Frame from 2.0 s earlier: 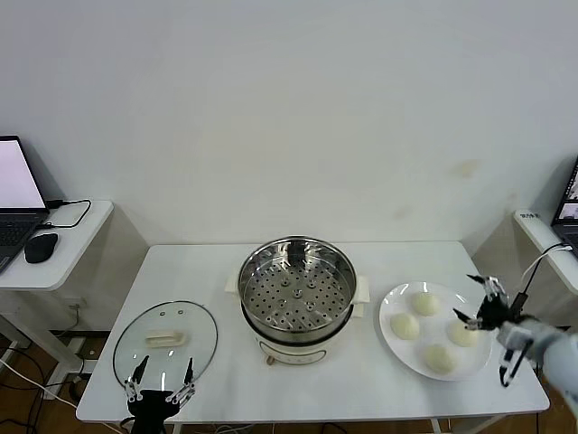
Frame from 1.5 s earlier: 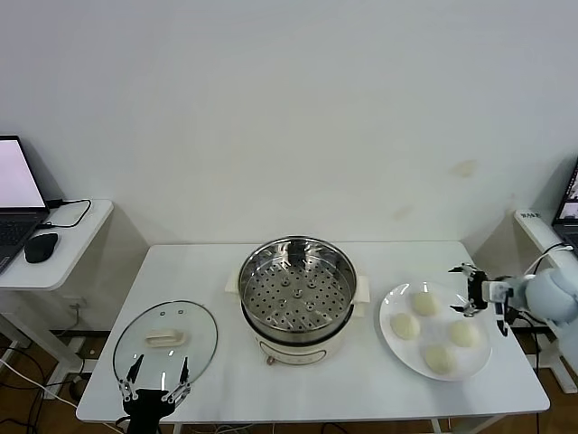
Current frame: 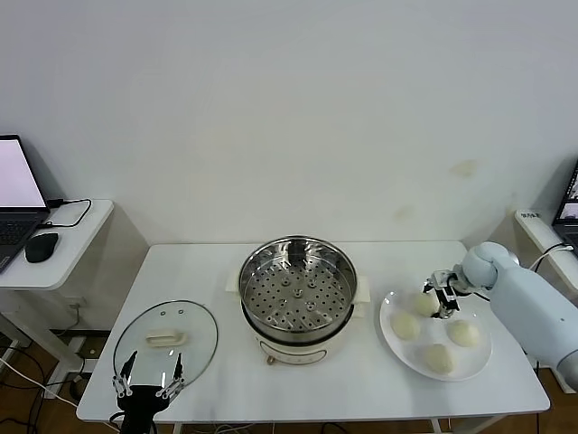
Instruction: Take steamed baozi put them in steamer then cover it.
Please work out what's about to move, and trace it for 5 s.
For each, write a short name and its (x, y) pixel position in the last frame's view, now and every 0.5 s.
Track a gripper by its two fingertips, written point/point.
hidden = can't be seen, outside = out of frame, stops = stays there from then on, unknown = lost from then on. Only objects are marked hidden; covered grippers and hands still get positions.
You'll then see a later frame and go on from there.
white baozi: (425, 304) (421, 284) (417, 258) (387, 222) (335, 242) (293, 259) (295, 263) stops
robot's left gripper: (138, 349)/(182, 352) (137, 348)/(182, 351) (140, 345)/(184, 348) (134, 341)/(179, 344) (126, 342)/(172, 344) (124, 341)/(170, 342) (124, 341)/(170, 342) (124, 335)/(170, 336) (131, 330)/(176, 333) (129, 332)/(174, 334) (125, 336)/(170, 338)
robot's right gripper: (429, 293)/(435, 316) (429, 290)/(435, 310) (428, 256)/(433, 277) (370, 205)/(378, 227) (303, 229)/(318, 249) (286, 252)/(306, 265) (288, 254)/(312, 265) (306, 224)/(332, 247) (389, 239)/(404, 273) (425, 291)/(434, 326) (422, 304)/(430, 336)

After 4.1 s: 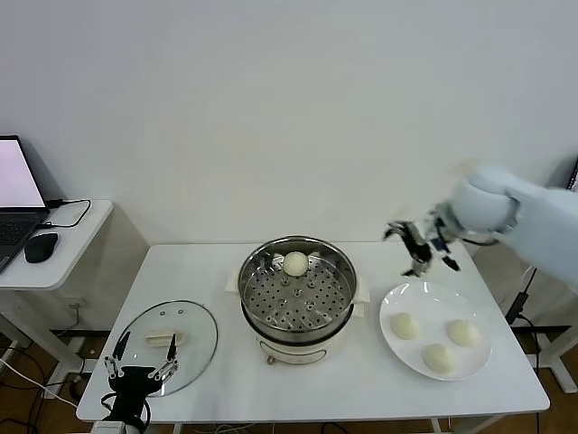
white baozi: (405, 326) (405, 326) (405, 326) (405, 322) (407, 299) (409, 277) (353, 265) (293, 261) (273, 278) (265, 285) (265, 286)
robot's left gripper: (131, 330)/(176, 333) (128, 332)/(173, 335) (124, 336)/(170, 338) (126, 336)/(171, 338) (126, 335)/(171, 337) (128, 331)/(173, 333) (125, 327)/(171, 329) (120, 325)/(166, 327) (119, 324)/(166, 325) (119, 323)/(166, 324) (124, 322)/(170, 324)
robot's right gripper: (402, 251)/(415, 285) (426, 297)/(435, 331) (420, 305)/(428, 338) (410, 312)/(417, 341) (413, 313)/(418, 335) (414, 262)/(419, 286) (351, 229)/(355, 255) (287, 253)/(291, 278) (271, 271)/(273, 295) (278, 258)/(281, 291) (348, 245)/(359, 279)

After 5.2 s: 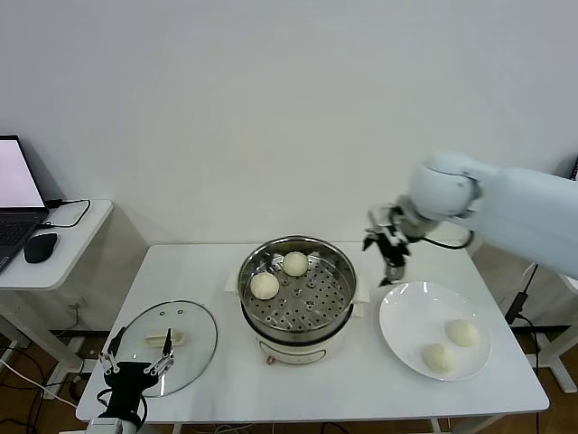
white baozi: (439, 358) (439, 358) (439, 358) (440, 358) (439, 342) (437, 315) (397, 287) (332, 257) (302, 290) (294, 310) (293, 314)
robot's left gripper: (125, 325)/(171, 328) (124, 331)/(169, 334) (123, 335)/(169, 338) (120, 336)/(166, 339) (120, 335)/(166, 338) (120, 331)/(166, 333) (120, 325)/(167, 328) (111, 324)/(160, 325) (105, 325)/(154, 325) stops
robot's right gripper: (380, 255)/(392, 290) (440, 309)/(450, 345) (453, 338)/(463, 374) (441, 342)/(451, 375) (441, 342)/(449, 369) (443, 312)/(449, 339) (404, 242)/(409, 269) (325, 245)/(339, 271) (290, 282)/(312, 301) (285, 304)/(312, 317) (283, 290)/(317, 306)

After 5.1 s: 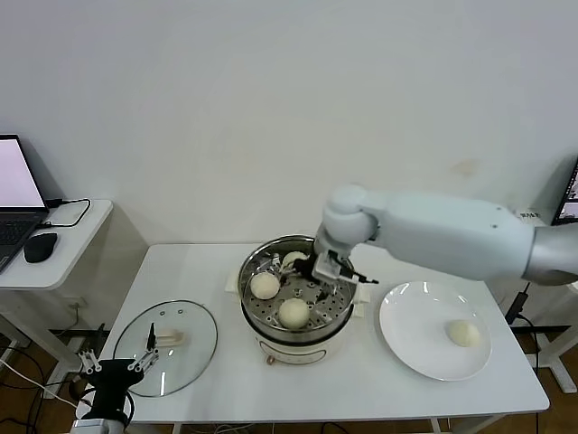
white baozi: (463, 333) (463, 333) (463, 333) (463, 333) (463, 333) (463, 332) (452, 313) (422, 267) (372, 257) (326, 270) (321, 284)
robot's left gripper: (105, 322)/(154, 322) (114, 316)/(162, 318) (125, 314)/(172, 317) (126, 317)/(172, 320) (123, 319)/(170, 322) (122, 320)/(169, 323) (123, 317)/(170, 320) (124, 313)/(171, 317) (120, 313)/(168, 316) (116, 314)/(164, 316) (115, 314)/(163, 316)
robot's right gripper: (287, 281)/(320, 298) (353, 240)/(374, 271) (430, 269)/(439, 304) (469, 304)/(475, 337) (472, 316)/(477, 349) (468, 323)/(471, 347) (468, 310)/(470, 333) (433, 254)/(435, 278) (357, 235)/(359, 261) (328, 258)/(328, 283) (330, 273)/(330, 297)

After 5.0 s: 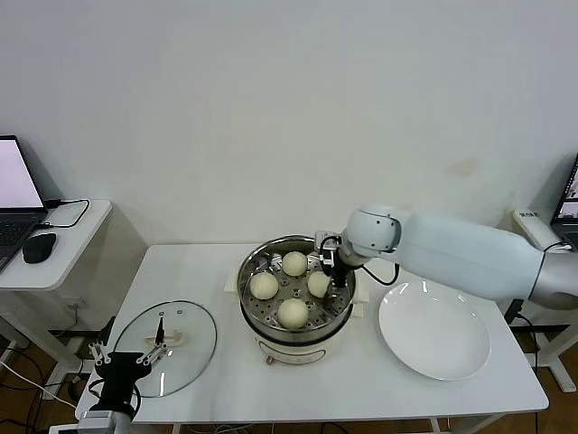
glass lid with cream handle: (165, 348) (165, 348) (165, 348) (165, 348) (165, 348) (165, 348) (165, 348) (165, 348) (165, 348) (163, 346) (150, 335)
robot's left gripper: (115, 314)/(163, 316) (116, 313)/(164, 315) (118, 313)/(165, 316) (126, 319)/(172, 321) (128, 316)/(172, 324) (137, 335)/(161, 355) (157, 332)/(167, 354) (155, 315)/(162, 337) (155, 302)/(162, 324) (160, 309)/(164, 320) (153, 307)/(154, 309)
robot's right gripper: (330, 273)/(330, 297) (331, 261)/(330, 293) (335, 235)/(328, 269) (351, 217)/(327, 247) (426, 266)/(392, 278) (477, 321)/(439, 324) (485, 340)/(446, 340) (488, 349)/(449, 349) (485, 353)/(446, 353) (480, 354)/(441, 355) (474, 354)/(436, 355)

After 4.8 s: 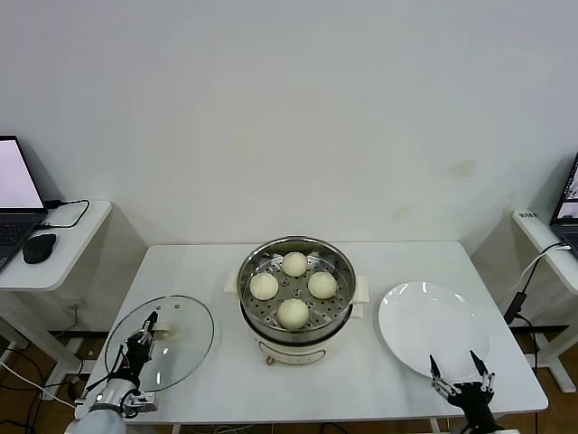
glass lid with cream handle: (160, 344) (135, 321) (155, 280) (219, 275) (258, 274) (282, 275) (292, 279) (296, 282) stops
robot's left gripper: (159, 310)/(160, 313) (136, 289)/(137, 291) (143, 243)/(145, 245) (214, 235)/(215, 238) (255, 233)/(255, 235) (278, 235)/(279, 238) (294, 239)/(294, 242) (296, 244)/(296, 247) (295, 244)/(295, 246) (296, 248)/(296, 250) (295, 243)/(295, 252)
robot's right gripper: (476, 354)/(437, 355) (469, 354)/(431, 356) (462, 352)/(424, 356) (451, 349)/(413, 354) (439, 349)/(402, 355) (433, 350)/(396, 357) (432, 349)/(396, 356) stops

